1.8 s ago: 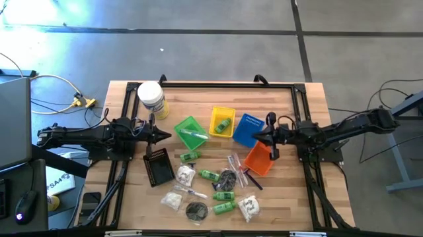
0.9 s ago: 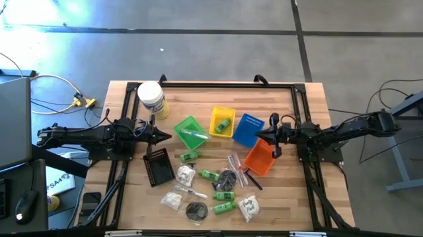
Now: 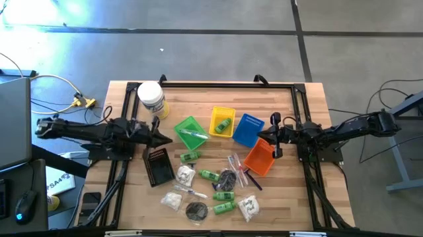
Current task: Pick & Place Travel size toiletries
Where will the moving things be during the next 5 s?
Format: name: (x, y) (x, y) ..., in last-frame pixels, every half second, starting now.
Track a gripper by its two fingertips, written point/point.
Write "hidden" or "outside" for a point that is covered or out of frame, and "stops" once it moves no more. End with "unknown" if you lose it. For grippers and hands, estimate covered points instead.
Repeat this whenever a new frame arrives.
clear bag of white cotton balls: (172, 201) (172, 201) (172, 201) (172, 201) (172, 201) (172, 201) (175, 201) (168, 181) (162, 167) hidden hidden
robot's left gripper: (173, 142)/(173, 142) (188, 162)/(187, 165) (182, 187)/(178, 196) (179, 190)/(176, 198) (179, 188)/(177, 196) (177, 195)/(177, 196) (182, 201)/(182, 201) (172, 176)/(172, 176) (158, 161)/(158, 161) (159, 163)/(159, 163) (161, 167)/(161, 167)

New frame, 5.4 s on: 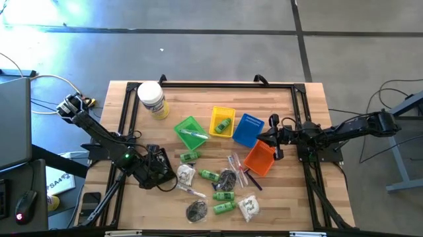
robot's left gripper: (161, 164)/(160, 170) (170, 157)/(168, 167) (167, 139)/(167, 140) (172, 138)/(172, 138) (166, 137)/(166, 137) (167, 140)/(167, 140) (168, 141)/(168, 141) (168, 138)/(168, 138) stops
robot's right gripper: (256, 137)/(256, 136) (256, 137)/(256, 136) (256, 137)/(256, 136) (256, 137)/(256, 137) (255, 137)/(255, 137) (254, 134)/(254, 134) (254, 133)/(254, 133) (247, 145)/(247, 145) (258, 186)/(258, 186) (260, 195)/(260, 195) (260, 194)/(261, 192)

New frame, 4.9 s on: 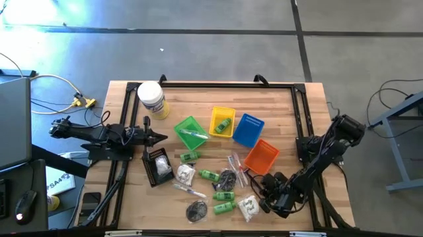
dark blue disposable razor: (252, 179) (253, 179) (253, 180) (253, 182) (254, 187) (250, 182) (245, 162) (246, 137) stops
robot's right gripper: (259, 193)/(260, 192) (258, 191)/(263, 183) (256, 189)/(260, 183) (257, 188)/(260, 184) (259, 190)/(261, 188) (253, 193)/(254, 192) (245, 147)/(246, 146) (251, 137)/(252, 136) (250, 139)/(251, 138) (250, 140)/(253, 139) (240, 131)/(243, 128)

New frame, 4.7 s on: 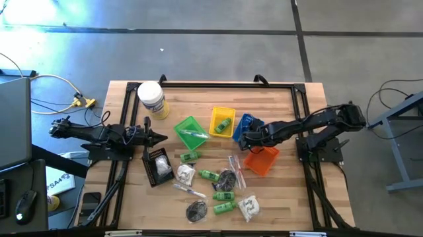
robot's left gripper: (168, 138)/(168, 138) (168, 138)/(168, 138) (168, 138)/(168, 138) (168, 137)/(168, 137) (168, 137)/(168, 137) (168, 137)/(168, 137) (167, 133)/(167, 133) (168, 133)/(168, 133) (172, 138)/(172, 138) (201, 153)/(201, 154) (226, 161)/(225, 174)
robot's right gripper: (249, 138)/(253, 136) (250, 131)/(253, 126) (251, 141)/(251, 141) (253, 142)/(253, 141) (255, 139)/(255, 139) (260, 134)/(260, 134) (257, 135)/(257, 135) (256, 131)/(256, 131) (255, 132)/(255, 132) stops

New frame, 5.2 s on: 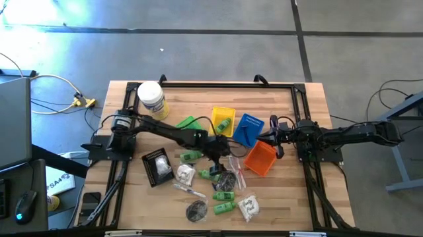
clear bag of dark hair ties: (227, 180) (227, 180) (227, 180) (227, 178) (227, 174) (217, 162) (200, 152) (212, 156) (243, 157) (257, 157) (259, 160)
robot's left gripper: (226, 157)/(226, 171) (226, 162)/(225, 175) (227, 164)/(226, 177) (226, 169)/(226, 172) (226, 166)/(226, 166) (220, 151)/(220, 151) (192, 141)/(192, 141) (208, 149)/(208, 149) (244, 147)/(244, 147) (261, 153)/(261, 153) (262, 151)/(262, 151)
robot's right gripper: (256, 138)/(256, 138) (256, 137)/(256, 137) (256, 138)/(256, 137) (256, 137)/(256, 137) (256, 137)/(256, 137) (256, 139)/(256, 139) (257, 138)/(257, 138) (258, 138)/(258, 138) (267, 147)/(267, 146) stops

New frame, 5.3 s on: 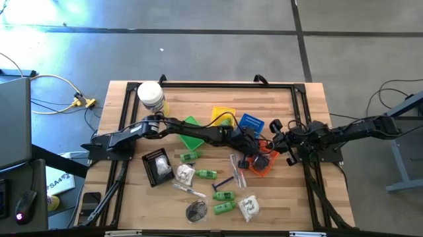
robot's left gripper: (260, 154)/(260, 154) (256, 148)/(254, 156) (225, 143)/(225, 144) (182, 134)/(182, 134) (177, 139)/(177, 139) stops
robot's right gripper: (266, 147)/(266, 147) (266, 147)/(266, 147) (262, 146)/(262, 146) (258, 142)/(258, 142) (257, 140)/(257, 140) (255, 141)/(255, 141) (254, 142)/(254, 142) (229, 154)/(229, 154) (209, 172)/(209, 169) (208, 179)/(207, 164) (208, 177)/(208, 164)

